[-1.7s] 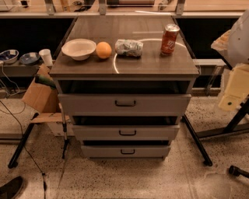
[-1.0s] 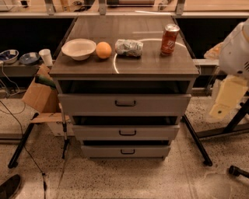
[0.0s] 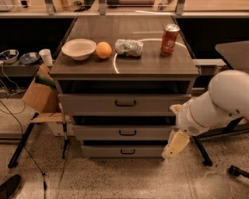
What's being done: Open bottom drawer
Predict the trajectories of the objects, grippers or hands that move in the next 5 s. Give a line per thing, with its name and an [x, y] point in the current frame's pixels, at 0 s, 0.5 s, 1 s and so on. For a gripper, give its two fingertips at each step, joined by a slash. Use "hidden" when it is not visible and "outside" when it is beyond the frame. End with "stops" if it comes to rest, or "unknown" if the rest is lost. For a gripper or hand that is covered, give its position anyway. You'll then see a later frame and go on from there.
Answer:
robot gripper with yellow fingers: [165, 157]/[170, 108] [157, 159]/[165, 113] [151, 164]/[157, 122] [147, 170]/[153, 134] [143, 176]/[150, 144] [141, 178]/[150, 147] [135, 175]/[146, 147] [127, 171]/[140, 145] [123, 168]/[137, 144] [120, 165]/[135, 144] [118, 163]/[134, 143]

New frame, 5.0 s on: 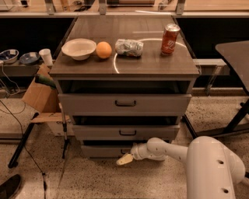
robot gripper with yellow fingers: [118, 163]/[134, 143] [117, 161]/[134, 143] [116, 159]/[134, 142] [115, 159]/[133, 142] [116, 161]/[133, 143] [117, 162]/[133, 145] [117, 163]/[133, 146] [118, 164]/[134, 147] [118, 164]/[134, 147] [118, 166]/[135, 148] [118, 167]/[135, 149]

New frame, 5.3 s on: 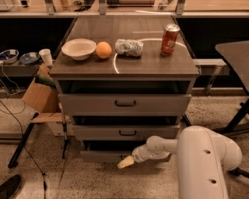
grey drawer with black handle: [126, 153] [126, 153] [126, 153] [126, 153] [126, 153] [126, 153] [126, 153] [126, 155] [126, 156] [126, 158] [126, 159]
robot gripper with yellow fingers: [118, 167]/[135, 149] [120, 166]/[136, 149] [119, 165]/[135, 147] [117, 162]/[134, 146] [117, 159]/[133, 144] [118, 159]/[134, 144] [119, 159]/[135, 144] [120, 163]/[136, 148] [122, 166]/[137, 151] [123, 168]/[138, 153] [125, 170]/[139, 155]

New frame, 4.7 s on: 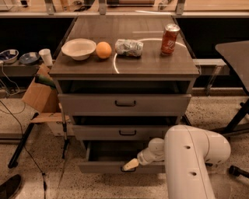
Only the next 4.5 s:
grey drawer with black handle: [126, 158] [126, 160] [126, 161] [126, 164] [126, 168] [126, 170] [126, 173] stops
robot gripper with yellow fingers: [124, 169]/[139, 153] [125, 171]/[139, 155] [127, 173]/[139, 157] [129, 179]/[143, 163] [131, 186]/[146, 169] [132, 191]/[147, 174] [133, 196]/[148, 179] [133, 195]/[149, 178] [134, 190]/[150, 176] [134, 187]/[150, 175]

